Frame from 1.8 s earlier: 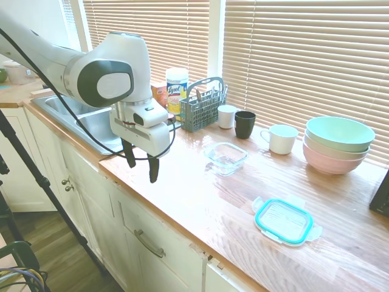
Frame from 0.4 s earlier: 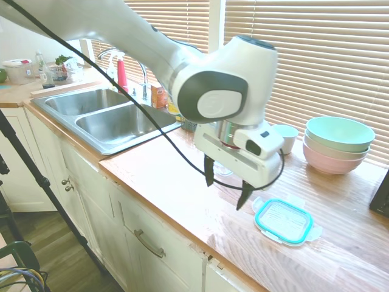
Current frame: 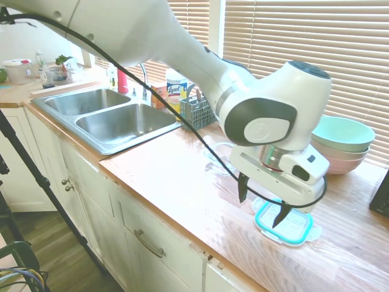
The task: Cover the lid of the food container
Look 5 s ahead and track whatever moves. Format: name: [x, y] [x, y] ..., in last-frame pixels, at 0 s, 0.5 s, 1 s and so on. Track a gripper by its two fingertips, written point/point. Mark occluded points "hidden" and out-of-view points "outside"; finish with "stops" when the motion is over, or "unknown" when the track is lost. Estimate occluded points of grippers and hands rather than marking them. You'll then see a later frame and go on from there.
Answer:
clear lid with teal rim: [284, 221] [284, 221] [284, 221] [284, 221] [282, 221] [279, 219] [278, 218] [276, 217] [275, 214] [273, 199] [275, 186]
gripper: [272, 222]/[245, 201] [300, 240]/[271, 216] [316, 250]/[286, 224] [326, 246]/[296, 220] [319, 234]/[292, 209] [314, 231]/[288, 206] [313, 234]/[294, 213] [310, 234]/[299, 221] [302, 224]/[301, 223] [300, 196]/[300, 196] [291, 167]/[291, 167]

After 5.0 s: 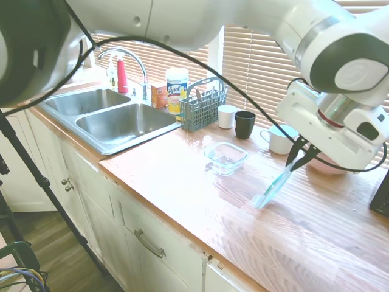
clear lid with teal rim: [275, 186] [262, 168] [249, 149] [245, 144] [247, 137] [249, 139] [251, 141] [249, 141] [247, 141] [248, 141] [242, 140]
gripper: [291, 167]/[291, 167] [273, 138]/[273, 138] [256, 124]/[256, 124] [250, 119]/[250, 119] [253, 112]/[253, 112] [260, 118]/[260, 118] [260, 116]/[260, 116] [254, 114]/[254, 114] [252, 116]/[252, 116] [255, 116]/[255, 116] [243, 115]/[243, 115]

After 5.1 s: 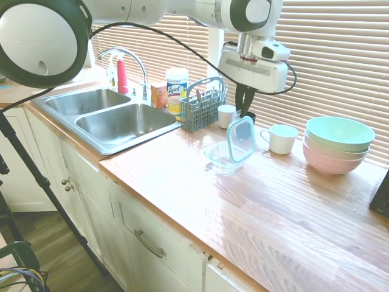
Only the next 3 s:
clear lid with teal rim: [241, 140] [234, 142] [226, 143] [221, 144] [220, 147] stops
gripper: [241, 114]/[241, 114] [228, 119]/[228, 119] [216, 119]/[216, 119] [210, 127]/[210, 127] [208, 133]/[208, 133] [211, 133]/[208, 132] [217, 133]/[208, 130]

